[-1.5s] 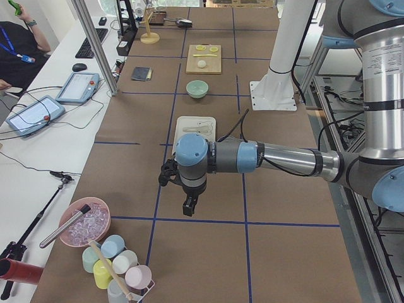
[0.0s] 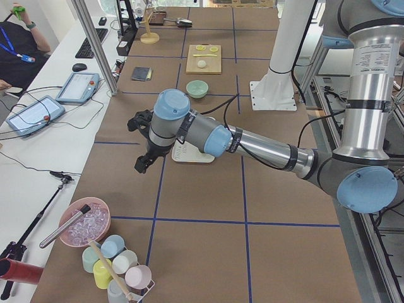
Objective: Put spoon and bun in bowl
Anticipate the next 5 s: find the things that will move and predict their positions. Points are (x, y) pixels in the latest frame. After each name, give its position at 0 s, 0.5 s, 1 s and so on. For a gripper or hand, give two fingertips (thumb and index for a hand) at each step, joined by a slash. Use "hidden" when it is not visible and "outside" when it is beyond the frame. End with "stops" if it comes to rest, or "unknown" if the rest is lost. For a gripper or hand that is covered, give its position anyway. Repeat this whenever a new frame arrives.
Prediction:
white spoon: hidden hidden (196, 129) (196, 129) (196, 129) (196, 129) (196, 129) (196, 124) (196, 115) (195, 103) (194, 92)
robot's left gripper: (142, 168)/(160, 154) (154, 143)/(168, 129) (180, 137)/(185, 122) (187, 131)/(189, 121) (191, 130)/(193, 121) (192, 131)/(193, 124) (192, 132)/(193, 126) (192, 128)/(192, 126) (191, 108)/(191, 106) (189, 92)/(188, 90) (194, 92)/(193, 91)

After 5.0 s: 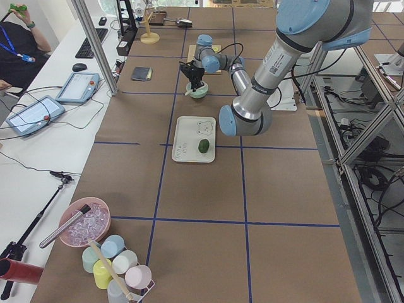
robot's left gripper: (194, 92)/(193, 91) (196, 93)/(194, 91) (197, 93)/(194, 86) (194, 94)/(195, 84) (173, 104)/(181, 95) (152, 143)/(161, 130) (155, 186)/(164, 167) (173, 212)/(181, 190) (181, 219)/(188, 197) stops
robot's right gripper: (196, 5)/(196, 0) (196, 5)/(196, 0) (196, 5)/(196, 0) (194, 5)/outside (193, 10)/(190, 5) (192, 20)/(189, 16) (191, 34)/(189, 29) (197, 53)/(197, 46) (204, 64)/(203, 56) (204, 66)/(203, 59) (202, 66)/(202, 59)

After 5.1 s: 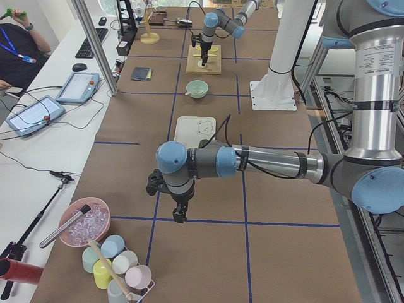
white round bun: (201, 64) (198, 63) (196, 65) (197, 74) (198, 83) (198, 87) stops
hand on the left: (10, 85)/(11, 86) (10, 85)/(11, 86) (10, 85)/(11, 86) (10, 85)/(11, 86) (10, 85)/(11, 86) (10, 85)/(11, 86) (10, 85)/(11, 86) (10, 85)/(11, 86) (10, 85)/(11, 86) (15, 79)/(15, 82) (21, 71)/(20, 75)
hand on the right: (11, 15)/(13, 10) (16, 12)/(18, 7) (18, 11)/(20, 6) (16, 12)/(18, 7) (14, 12)/(17, 7) (14, 12)/(17, 7) (17, 11)/(20, 6) (26, 10)/(29, 6) (33, 13)/(37, 8) (29, 14)/(32, 10) (19, 15)/(22, 11)
robot's left gripper: (184, 219)/(191, 196) (184, 218)/(191, 196) (183, 217)/(191, 195) (181, 213)/(189, 191) stops
robot's right gripper: (202, 66)/(201, 59) (201, 64)/(200, 63) (196, 64)/(196, 63) (193, 73)/(193, 73) (194, 82)/(195, 81) (194, 84)/(196, 75) (181, 67)/(182, 58) (175, 36)/(173, 29) (183, 15)/(181, 8) (196, 10)/(196, 4) (202, 11)/(201, 5)

